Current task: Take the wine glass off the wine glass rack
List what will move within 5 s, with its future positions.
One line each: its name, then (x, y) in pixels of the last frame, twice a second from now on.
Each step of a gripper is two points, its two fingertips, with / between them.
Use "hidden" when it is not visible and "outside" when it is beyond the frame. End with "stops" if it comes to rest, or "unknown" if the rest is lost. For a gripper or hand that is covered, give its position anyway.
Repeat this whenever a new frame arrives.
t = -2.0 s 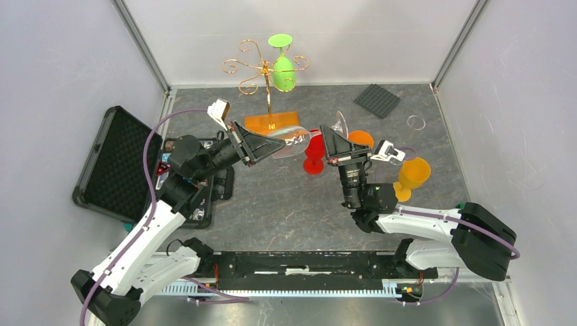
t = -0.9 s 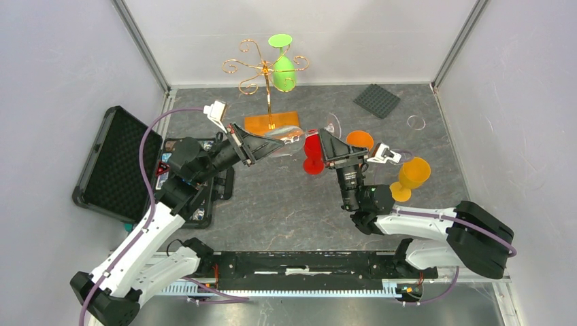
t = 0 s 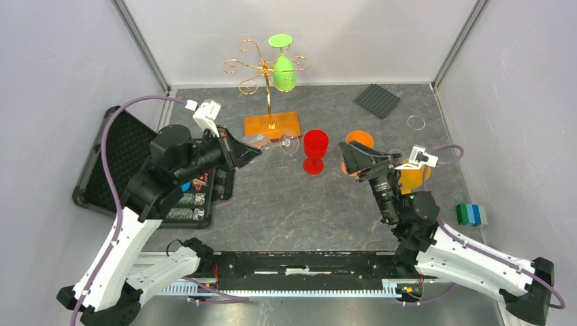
clear wine glass: (269, 144) (313, 173) (350, 180) (361, 188) stops
robot's left gripper: (261, 150)/(261, 150) (313, 182)/(313, 182) (355, 183)/(355, 183) (369, 195)/(369, 195) (369, 184)/(380, 191) (352, 149)/(371, 161) (288, 65)/(313, 66) (263, 37)/(273, 28) (269, 47)/(277, 39) (270, 44)/(275, 39) (272, 41)/(273, 41)
robot's right gripper: (340, 141)/(350, 140) (366, 149)/(388, 151) (412, 154)/(434, 160) (421, 156)/(444, 163) (420, 156)/(443, 163) (414, 154)/(438, 161) (370, 147)/(395, 148) (358, 147)/(380, 148) (355, 148)/(377, 148) (358, 146)/(379, 148) (360, 147)/(381, 149)

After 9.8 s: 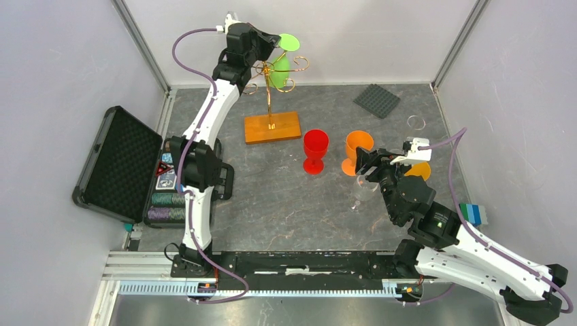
green wine glass: (283, 61) (281, 58) (273, 59) (274, 45) (278, 26) (293, 26) (307, 39) (306, 65) (298, 87) (298, 97) (295, 100)
robot's left gripper: (279, 37)/(279, 37) (274, 32)/(274, 32) (269, 35)/(269, 35) (258, 20)/(258, 20) (267, 8)/(267, 8) outside (287, 7)/(287, 7) (268, 40)/(268, 40) (253, 59)/(253, 59) (250, 65)/(250, 65) (243, 68)/(243, 68)
robot's right gripper: (358, 146)/(377, 148) (358, 146)/(377, 148) (358, 146)/(377, 148) (358, 146)/(377, 148) (358, 146)/(380, 148) (353, 146)/(378, 147) (329, 145)/(354, 138) (338, 125)/(360, 111) (314, 113)/(336, 95) (325, 127)/(329, 114) (320, 131)/(320, 122)

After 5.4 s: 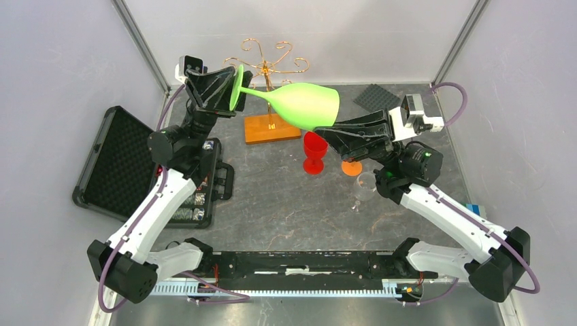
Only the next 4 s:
green wine glass: (293, 100) (311, 93) (328, 111) (329, 155) (323, 184) (324, 187) stops
robot's left gripper: (249, 71)/(234, 67) (265, 102)/(242, 94) (234, 128)/(249, 126) (218, 133)/(241, 130) (220, 133)/(243, 132) (218, 137)/(242, 135) (210, 137)/(236, 134) (195, 146)/(221, 144) (168, 156)/(194, 154)
robot's right gripper: (316, 125)/(316, 125) (328, 116)/(328, 116) (336, 128)/(336, 128) (333, 168)/(333, 168) (327, 193)/(327, 193) (323, 195)/(323, 195) (310, 193)/(317, 177) (373, 151)/(406, 136) (468, 150)/(507, 159)

